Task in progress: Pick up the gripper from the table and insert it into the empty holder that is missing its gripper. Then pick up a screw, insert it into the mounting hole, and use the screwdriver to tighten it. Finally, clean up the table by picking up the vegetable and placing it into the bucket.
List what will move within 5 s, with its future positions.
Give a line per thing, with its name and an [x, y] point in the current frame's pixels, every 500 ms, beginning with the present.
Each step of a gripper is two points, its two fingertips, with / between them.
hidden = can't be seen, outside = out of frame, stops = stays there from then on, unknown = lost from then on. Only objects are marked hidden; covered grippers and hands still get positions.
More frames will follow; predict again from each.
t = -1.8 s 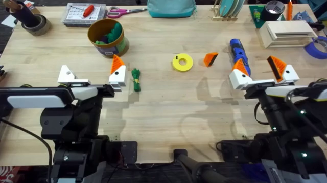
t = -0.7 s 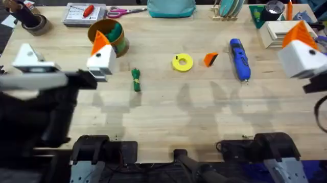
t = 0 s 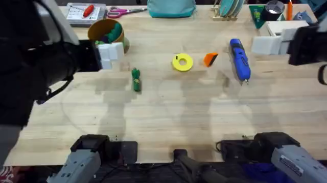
left gripper: [46, 50]/[115, 48] [57, 56]/[122, 55] [91, 64]/[139, 65] [105, 68]/[139, 71] [119, 73]/[138, 77] [126, 71]/[136, 76] [123, 62]/[132, 66] [111, 53]/[124, 55] [97, 47]/[125, 49] [84, 44]/[132, 48] [68, 37]/[131, 40]
right gripper: [258, 46]/[301, 43] [252, 49]/[293, 48] stops

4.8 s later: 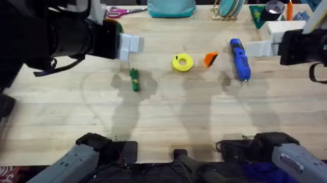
left gripper: [77, 42]/[137, 47] [55, 30]/[121, 30] [33, 18]/[105, 13] [26, 22]/[103, 19] [44, 44]/[109, 36] [78, 51]/[134, 55] [113, 60]/[158, 84] [134, 73]/[168, 110] [139, 76]/[170, 116] [137, 75]/[169, 111] [136, 74]/[169, 109]

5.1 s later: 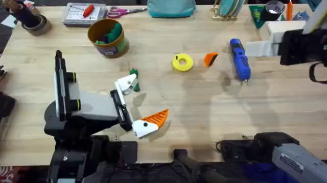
right gripper: [251, 51]/[292, 50] [251, 51]/[292, 50] [251, 52]/[292, 50] [242, 51]/[281, 47] [225, 47]/[258, 40] [221, 47]/[247, 39] [221, 53]/[246, 46] [214, 61]/[237, 55] [208, 64]/[232, 58] [203, 60]/[226, 54] [201, 60]/[222, 54]

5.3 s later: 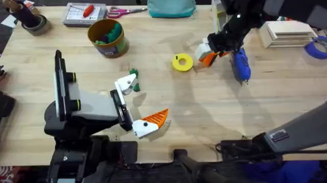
orange gripper fingertip with black pad: [211, 59] [213, 46] [215, 34] [213, 22] [195, 14] [178, 7] [166, 2] [164, 12] [165, 32] [165, 50] [164, 68]
right gripper: [201, 61]/[220, 56] [206, 48]/[221, 44] [212, 35]/[222, 33] [213, 23]/[219, 22] [194, 14]/[200, 15] [176, 6]/[180, 9] [165, 1]/[170, 3] [164, 11]/[169, 14] [167, 29]/[170, 35] [167, 47]/[170, 53] [166, 64]/[169, 70]

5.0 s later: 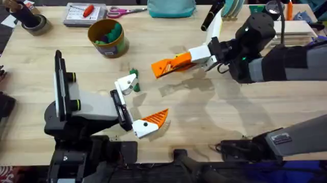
orange gripper fingertip with black pad: [164, 68] [161, 73] [159, 79] [157, 83] [155, 85] [153, 86] [152, 85] [151, 88] [150, 91] [148, 93] [146, 92]
right gripper: [166, 64]/[169, 70] [163, 69]/[167, 75] [161, 76]/[165, 82] [159, 80]/[163, 86] [157, 82]/[161, 88] [156, 83]/[159, 89] [155, 83]/[159, 89] [154, 85]/[158, 91] [153, 88]/[157, 94] [151, 90]/[155, 96] [149, 89]/[153, 95]

